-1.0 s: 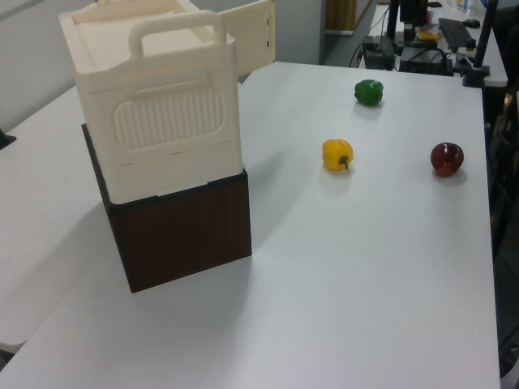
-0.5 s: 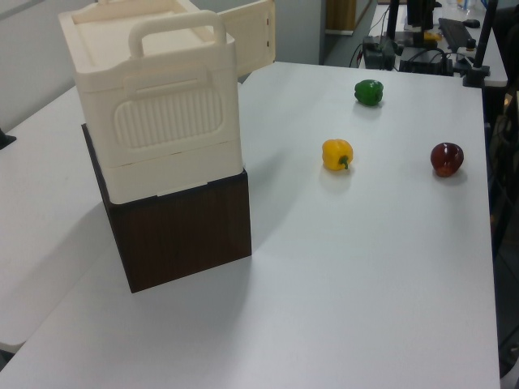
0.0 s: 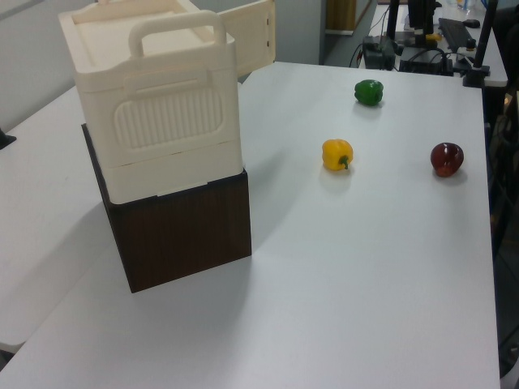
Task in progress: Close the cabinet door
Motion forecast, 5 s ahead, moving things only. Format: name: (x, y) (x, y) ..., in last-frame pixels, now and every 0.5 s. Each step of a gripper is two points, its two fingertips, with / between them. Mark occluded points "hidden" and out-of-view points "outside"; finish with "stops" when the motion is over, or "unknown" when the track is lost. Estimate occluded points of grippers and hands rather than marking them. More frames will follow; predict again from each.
cream plastic cabinet door: (234, 44) (234, 44) (234, 44) (234, 44) (234, 44) (234, 44) (237, 45) (248, 51) (251, 57) (243, 66) (227, 77)
gripper: (428, 34)/(421, 45) (423, 42)/(422, 44) (388, 27)/(385, 28) outside outside outside (261, 7)/(261, 7) (286, 30)/(286, 30) (283, 37)/(283, 37) (268, 54)/(268, 54) (245, 73)/(245, 73)

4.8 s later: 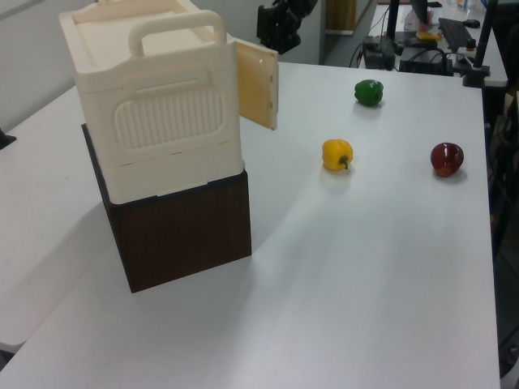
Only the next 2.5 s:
cream plastic cabinet door: (234, 75) (217, 80) hidden hidden hidden hidden
gripper: (256, 66)/(256, 66) (229, 84)/(229, 84) (220, 89)/(220, 89) (226, 96)/(226, 96) (291, 110)/(290, 110) (338, 93)/(338, 93)

